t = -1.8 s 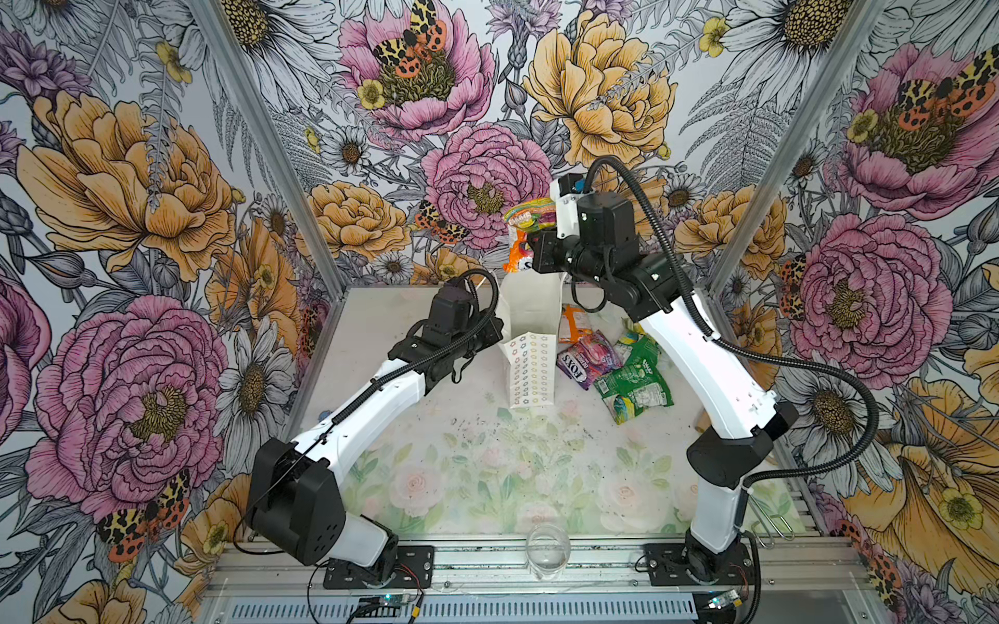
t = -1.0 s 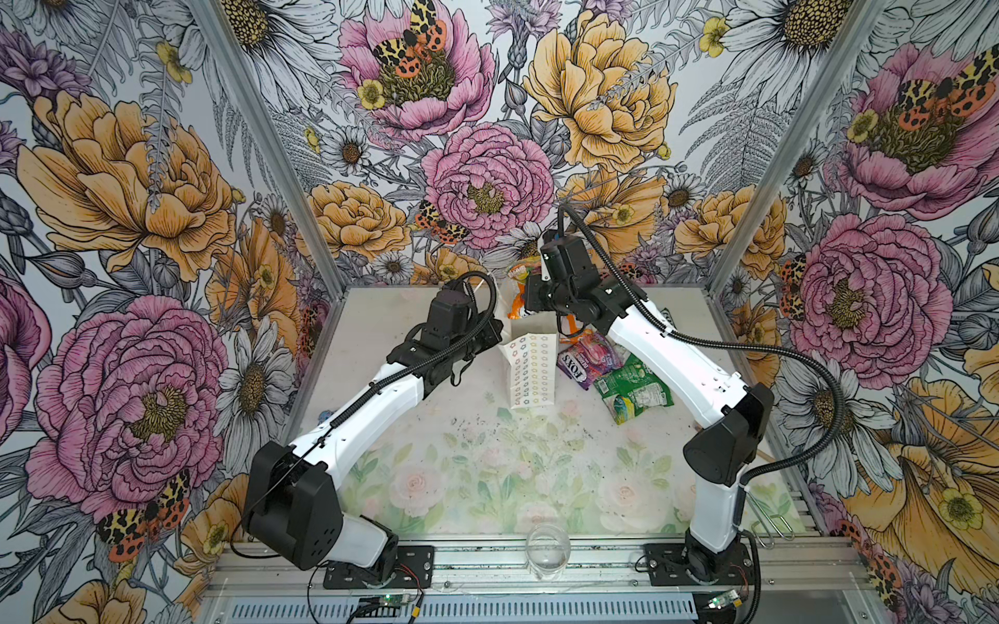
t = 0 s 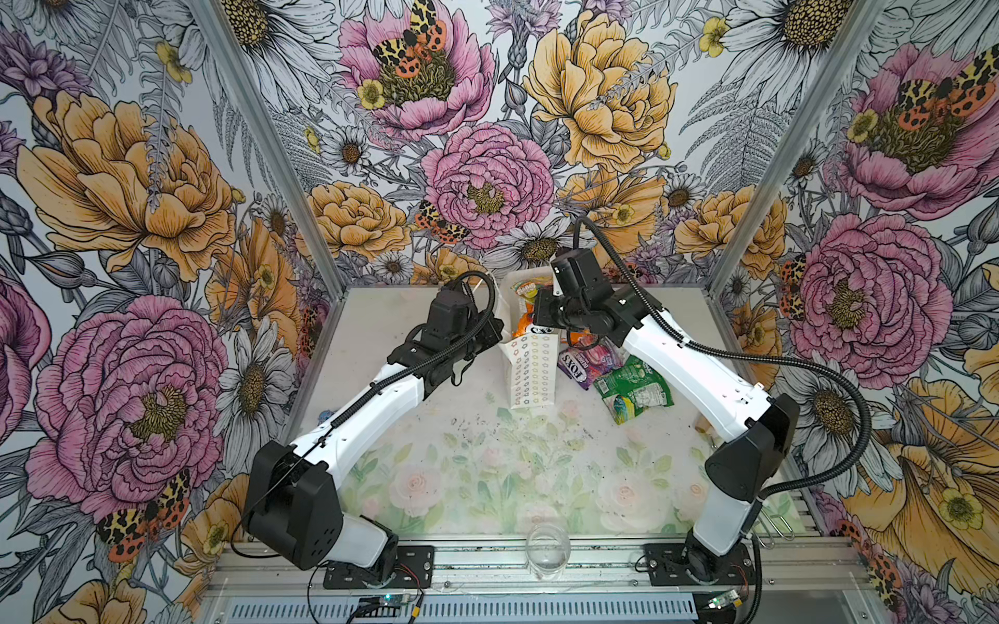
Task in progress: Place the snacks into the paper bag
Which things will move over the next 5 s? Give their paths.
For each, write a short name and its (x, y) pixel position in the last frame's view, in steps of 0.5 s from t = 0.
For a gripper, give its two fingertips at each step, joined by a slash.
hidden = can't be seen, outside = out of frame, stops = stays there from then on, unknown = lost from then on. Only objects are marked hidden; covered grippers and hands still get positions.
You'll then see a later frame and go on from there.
orange snack packet: (535, 314) (535, 324) (534, 346) stops
robot's right gripper: (537, 308)/(540, 308) (538, 316)/(542, 317) (533, 316)/(546, 318) (524, 311)/(544, 313) (549, 315)/(578, 307) (632, 351)/(678, 348) (637, 359)/(681, 369) (617, 350)/(654, 369) (610, 343)/(639, 369) (605, 347)/(629, 376) (589, 344)/(613, 371)

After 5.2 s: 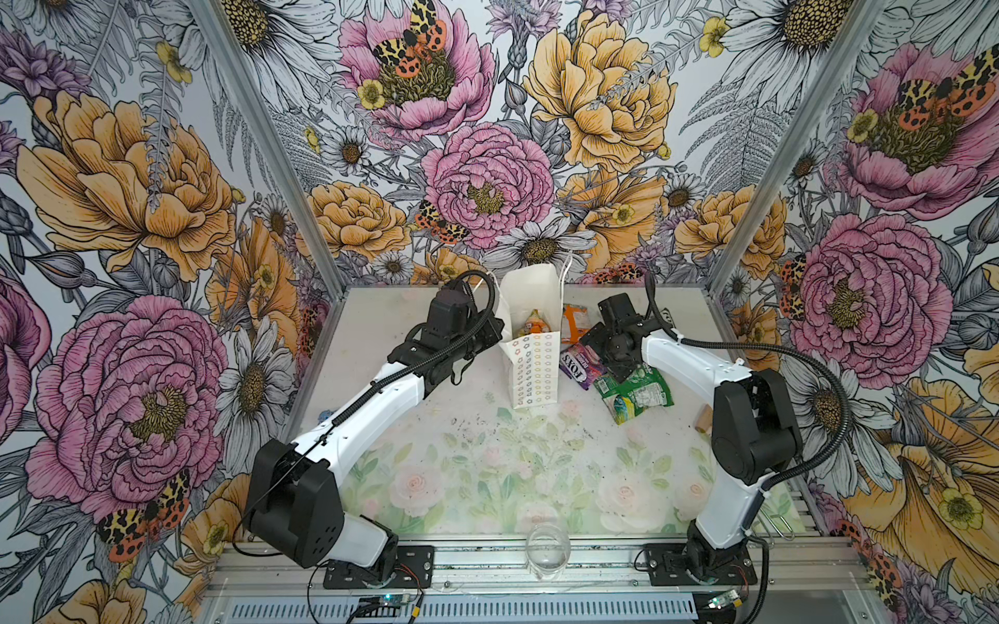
purple Fox's candy packet: (589, 360) (589, 360) (589, 360) (589, 360) (589, 360) (589, 360) (590, 358) (592, 355) (593, 344) (597, 319) (608, 281)
robot's right gripper: (587, 344)/(611, 371) (582, 346)/(606, 372) (580, 348)/(603, 372) (578, 353)/(600, 377) (579, 357)/(597, 376) (581, 361)/(592, 372) (584, 361)/(587, 365) (587, 360)/(590, 363) (593, 345)/(596, 347) (598, 329)/(601, 331) (613, 289)/(616, 290)

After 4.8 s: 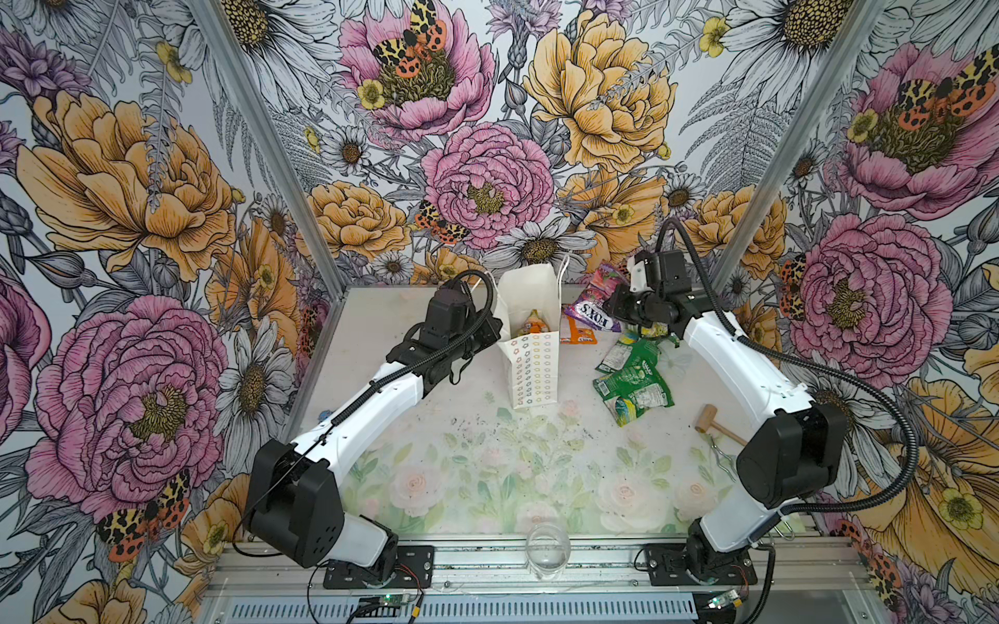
purple Fox's candy packet: (599, 298) (617, 261) (635, 225) (622, 203) (582, 195) (558, 199) (546, 221) (535, 242) (535, 264) (541, 278) (545, 282)
robot's right gripper: (605, 305)/(608, 307) (621, 273)/(624, 274) (639, 244)/(643, 245) (630, 199)/(634, 199) (581, 203)/(584, 203) (564, 213)/(568, 213) (549, 232)/(553, 232) (541, 250)/(544, 250) (541, 272)/(545, 272) (549, 284)/(553, 284) (553, 289)/(557, 289)

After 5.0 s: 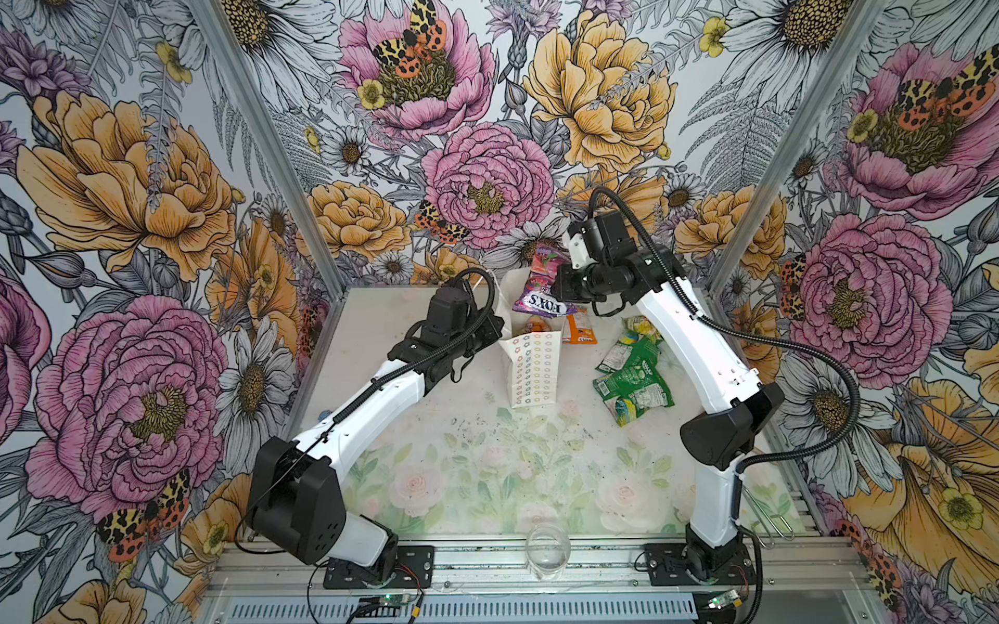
purple Fox's candy packet: (545, 282) (543, 285) (539, 295) (540, 301) (539, 306) (536, 311) (535, 322) (534, 338) stops
robot's right gripper: (553, 290)/(557, 290) (550, 291)/(554, 292) (546, 297)/(549, 297) (547, 305)/(551, 305) (544, 312)/(548, 312) (538, 319)/(541, 319) (532, 317)/(544, 316) (527, 311)/(545, 310) (532, 295)/(560, 293) (547, 295)/(576, 292) (584, 321)/(618, 317)

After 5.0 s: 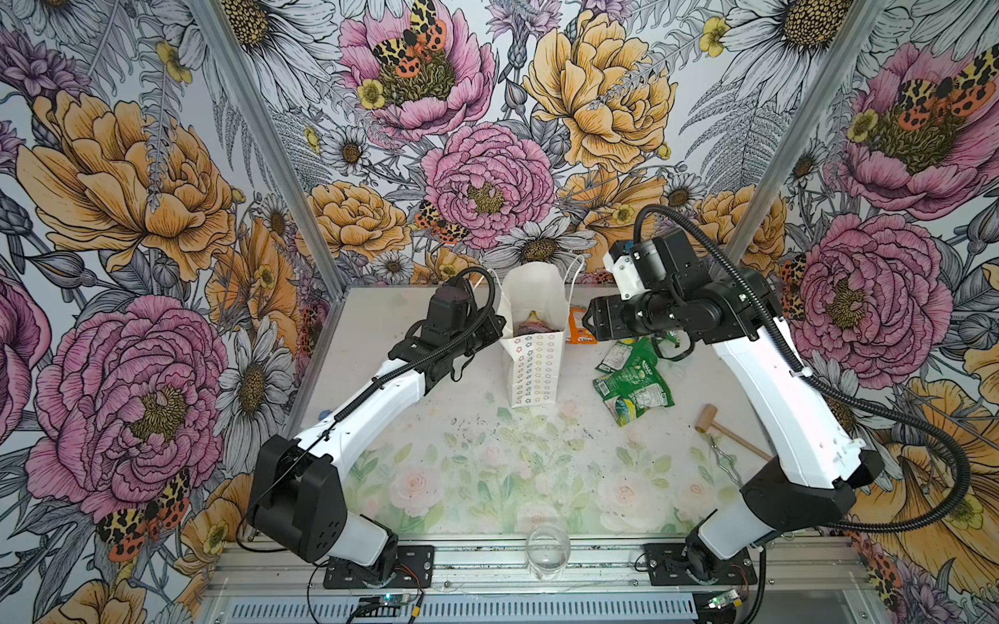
robot's right gripper: (584, 321)/(618, 317) (621, 354)/(659, 355) (634, 386)/(666, 406) (643, 391)/(665, 420) (639, 388)/(659, 418) (633, 386)/(653, 415) (628, 382)/(648, 409) (627, 379)/(644, 404) (628, 384)/(639, 400) (630, 388)/(635, 394) (636, 396)/(638, 400)

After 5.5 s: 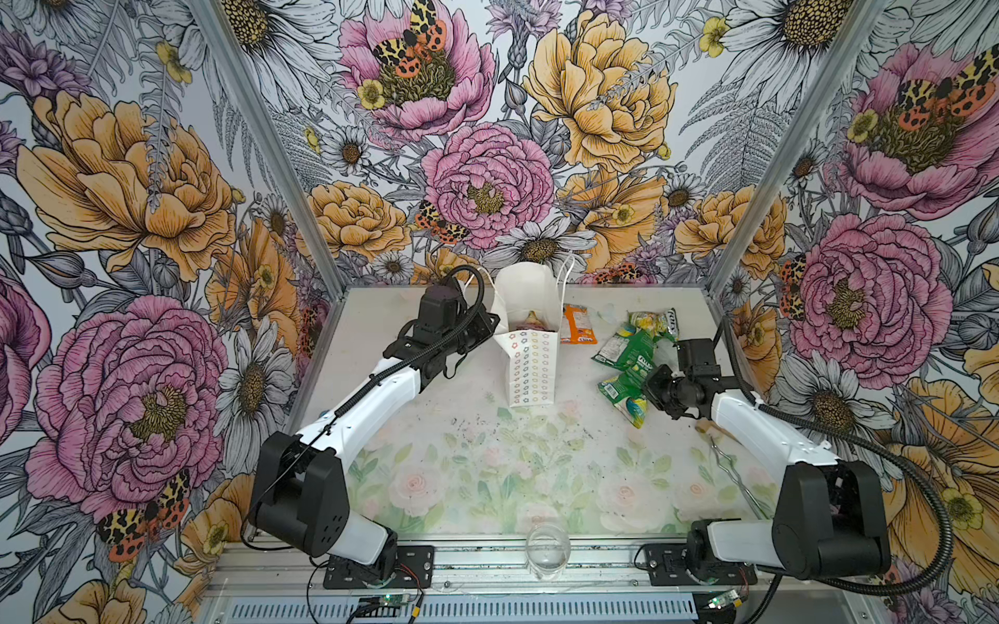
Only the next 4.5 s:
large green snack packet: (638, 387) (646, 334) (671, 259) (621, 220) (558, 208) (531, 244) (519, 271) (528, 289) stops
robot's right gripper: (642, 390)/(644, 393) (655, 337)/(657, 339) (680, 267)/(682, 268) (643, 224)/(645, 226) (570, 211)/(572, 212) (542, 245)/(544, 245) (527, 270)/(530, 270) (533, 288)/(536, 288) (537, 290)/(540, 290) (534, 278)/(537, 278)

